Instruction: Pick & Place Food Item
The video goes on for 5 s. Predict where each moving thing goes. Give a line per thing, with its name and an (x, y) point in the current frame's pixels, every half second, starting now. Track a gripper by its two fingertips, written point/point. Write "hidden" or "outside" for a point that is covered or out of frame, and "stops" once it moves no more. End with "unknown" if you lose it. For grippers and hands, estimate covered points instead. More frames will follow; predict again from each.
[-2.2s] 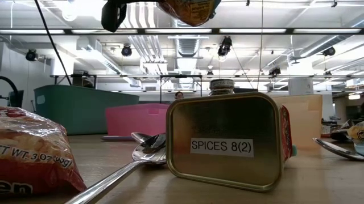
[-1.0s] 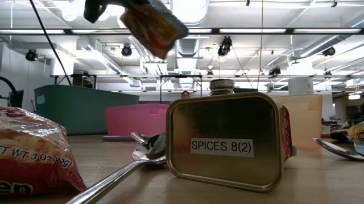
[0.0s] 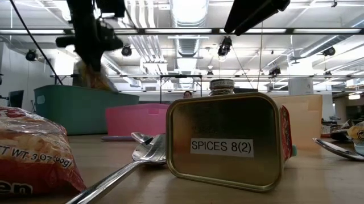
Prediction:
yellow and blue snack bag: (97, 83) (90, 100) hidden hidden hidden hidden hidden hidden hidden hidden hidden
robot's left gripper: (95, 73)/(96, 73) (92, 84)/(93, 85) (92, 85)/(93, 85) (87, 91)/(88, 92) (79, 103)/(80, 104) (79, 106)/(80, 106) (78, 107)/(80, 107) (71, 107)/(80, 109) (67, 100)/(80, 102) (66, 84)/(79, 86) (37, 71)/(35, 68)

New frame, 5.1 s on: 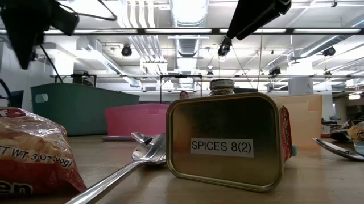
robot's left gripper: (24, 69)/(25, 65) outside outside/(6, 108) outside/(7, 110) outside outside outside outside outside outside outside
robot's right gripper: (230, 38)/(239, 39) (228, 37)/(238, 39) (229, 37)/(236, 38) (229, 38)/(234, 37) (229, 38)/(233, 36) stops

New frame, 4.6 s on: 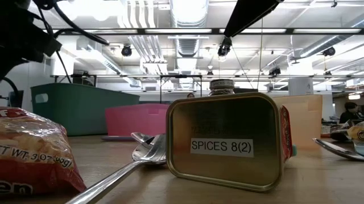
robot's left gripper: outside outside outside outside outside outside outside outside (11, 108)/outside (18, 113)/outside (14, 124)/outside

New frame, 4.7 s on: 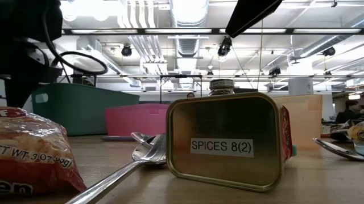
spice jar with white lid: hidden hidden hidden hidden (20, 77) (43, 25) hidden hidden hidden hidden hidden
robot's left gripper: (14, 117)/outside (16, 128)/outside (9, 130)/outside (5, 125)/outside (42, 85)/(27, 84) (77, 11)/outside outside outside outside outside outside
robot's right gripper: (228, 34)/(232, 37) (227, 34)/(231, 37) (227, 34)/(231, 37) (227, 34)/(231, 37) (214, 22)/(220, 30) (200, 6)/(210, 20) outside outside outside outside outside

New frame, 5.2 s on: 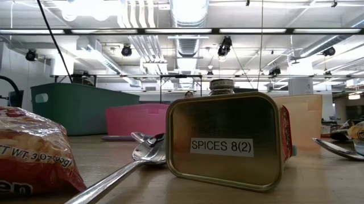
spice jar with white lid: hidden hidden hidden hidden hidden hidden (125, 1) (171, 10) (228, 23) (259, 46) (266, 76)
robot's left gripper: outside outside outside outside outside outside outside outside outside (95, 7)/outside (79, 7)/outside
robot's right gripper: outside outside outside outside outside outside outside outside outside/(231, 9) (257, 27)/(262, 32) (258, 50)/(264, 57)

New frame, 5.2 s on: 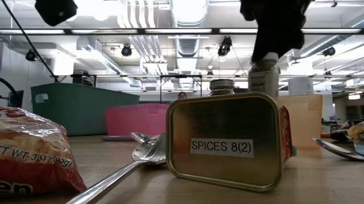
spice jar with white lid: (263, 87) (255, 95) (254, 103) (243, 106) (246, 107) stops
metal fork: (348, 152) (348, 152) (348, 152) (348, 152) (348, 152) (348, 152) (348, 152) (348, 152) (347, 150) (344, 139) (341, 128)
robot's left gripper: (76, 10)/outside (73, 7)/outside (73, 8)/outside (73, 13)/outside (73, 15)/outside (73, 15)/outside (68, 14)/outside (68, 15)/outside (67, 20)/outside stops
robot's right gripper: (254, 62)/(260, 69) (247, 70)/(252, 78) (247, 78)/(251, 86) (235, 83)/(238, 89) (236, 79)/(241, 89) (235, 60)/(246, 71) (293, 37)/(300, 52) outside outside outside outside

